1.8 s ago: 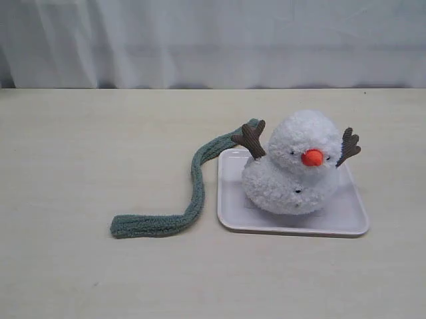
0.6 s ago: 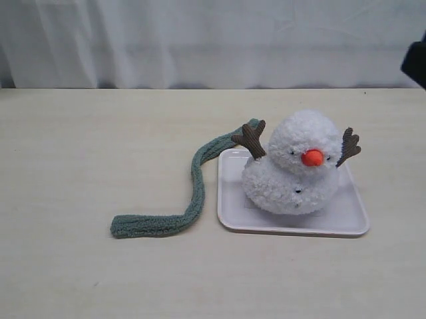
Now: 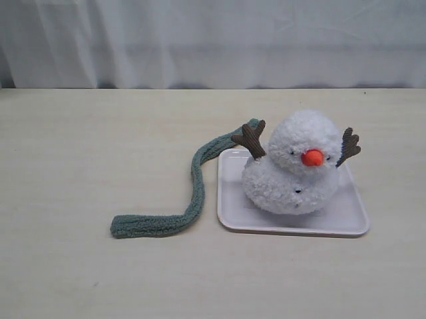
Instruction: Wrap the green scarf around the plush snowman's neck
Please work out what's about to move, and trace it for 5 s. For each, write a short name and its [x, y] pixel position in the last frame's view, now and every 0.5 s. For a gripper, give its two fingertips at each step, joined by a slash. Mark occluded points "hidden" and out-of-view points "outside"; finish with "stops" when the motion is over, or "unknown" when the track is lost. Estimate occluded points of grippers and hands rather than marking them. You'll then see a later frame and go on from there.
green scarf: [194, 186] [194, 186] [194, 186] [194, 186] [194, 186] [180, 180] [208, 160] [305, 119] [252, 96] [265, 106] [277, 114]
robot's right gripper: outside [409, 75]/[412, 74] [210, 175]/[228, 149] [146, 229]/[161, 196] [159, 236]/[171, 198] [162, 225]/[165, 215] [100, 120]/[102, 116] [275, 7]/[279, 2] [229, 10]/[232, 5] outside outside

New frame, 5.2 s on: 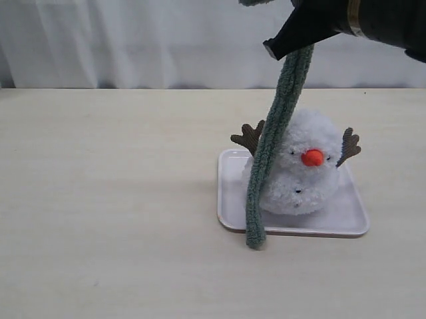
green scarf: [278, 116] [274, 125] [274, 136] [274, 141] [274, 144] [274, 146] [276, 149] [288, 156] [288, 156] [288, 152] [288, 142]
robot's right gripper: outside [278, 36]/[280, 34] [332, 71]/[335, 69] [341, 104]/[350, 101] [356, 107]/[366, 104] [324, 102]/[337, 96] [350, 126]/[379, 119] [363, 127]/[400, 118] [316, 120]/[343, 110] [313, 118]/[322, 114] [324, 93]/[326, 92]

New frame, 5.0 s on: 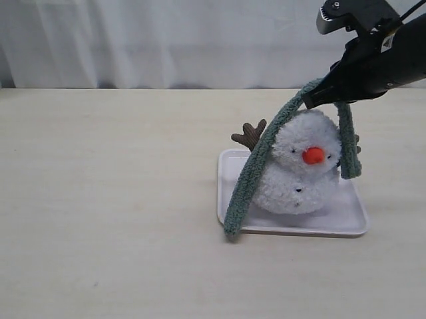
green scarf: [288, 142] [289, 149] [288, 152] [288, 155] [286, 154] [285, 153] [285, 153] [285, 153] [285, 153] [288, 154] [287, 164]
robot's right gripper: [324, 93]/[326, 92] [334, 105]/[337, 104] [328, 131]/[330, 131] [326, 138]/[339, 135] [337, 127]/[361, 120] [359, 186]/[390, 171] [340, 184]/[365, 176] [330, 176]/[353, 170] [344, 178]/[347, 178] [349, 183]/[352, 183] [340, 208]/[343, 208]

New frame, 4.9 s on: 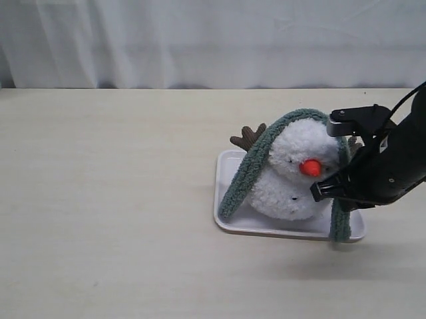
green scarf: [288, 165] [286, 162] [289, 162] [290, 162] [290, 162] [290, 162] [292, 162] [293, 164] [298, 171] [299, 175] [297, 170]
white plush snowman: [294, 170] [294, 169] [294, 168] [294, 167] [294, 167] [294, 167] [294, 165] [293, 167] [296, 177] [298, 184] [298, 181]
white rectangular tray: [289, 196] [289, 196] [289, 196] [289, 196] [289, 196] [289, 196] [289, 196] [289, 196] [289, 199] [290, 205] [291, 205]
robot's right gripper: [343, 206]/[345, 206] [333, 201]/[336, 200] [339, 161]/[369, 157] [326, 100]/[352, 96] [303, 101]/[327, 93] [302, 116]/[322, 103] [305, 119]/[314, 113] [302, 104]/[304, 103] [295, 129]/[297, 128] [297, 128]/[299, 128] [291, 127]/[315, 120]

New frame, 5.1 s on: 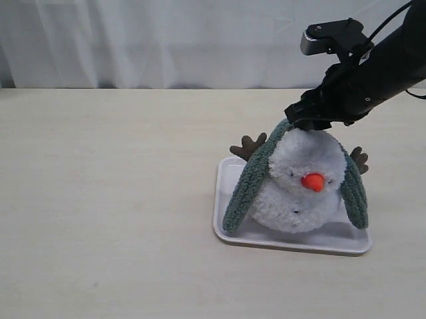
green scarf: [296, 169] [296, 169] [296, 169] [295, 169] [295, 175] [297, 189] [294, 185] [298, 188] stops
robot's right gripper: [293, 127]/[317, 121] [346, 155]/[375, 144] [345, 206]/[374, 190] [341, 207]/[355, 200] [348, 196]/[350, 195] [351, 243]/[354, 242] [328, 233]/[350, 227] [337, 198]/[367, 187] [342, 187]/[366, 178] [330, 203]/[362, 190] [267, 189]/[296, 169]

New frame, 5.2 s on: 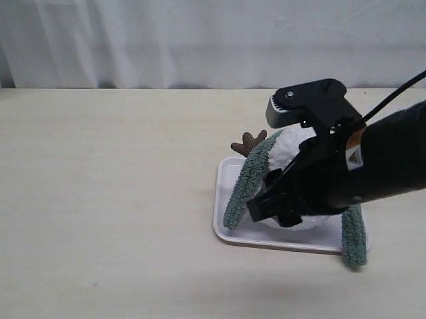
green scarf: [297, 189] [297, 189] [297, 189] [297, 189] [297, 188] [301, 190] [308, 194] [314, 198] stops
white plush snowman: [297, 177] [297, 177] [297, 177] [297, 176] [297, 176] [298, 177] [299, 179] [301, 182] stops
robot's right gripper: [256, 205]/[294, 190] [214, 238]/[258, 227] [210, 236]/[251, 232] [214, 227]/[234, 227] [220, 221]/[223, 221] [254, 240]/[257, 238] [318, 255]/[320, 253] [333, 263]/[335, 261] [328, 262]/[330, 260] [313, 282]/[344, 250] [306, 255]/[346, 227]

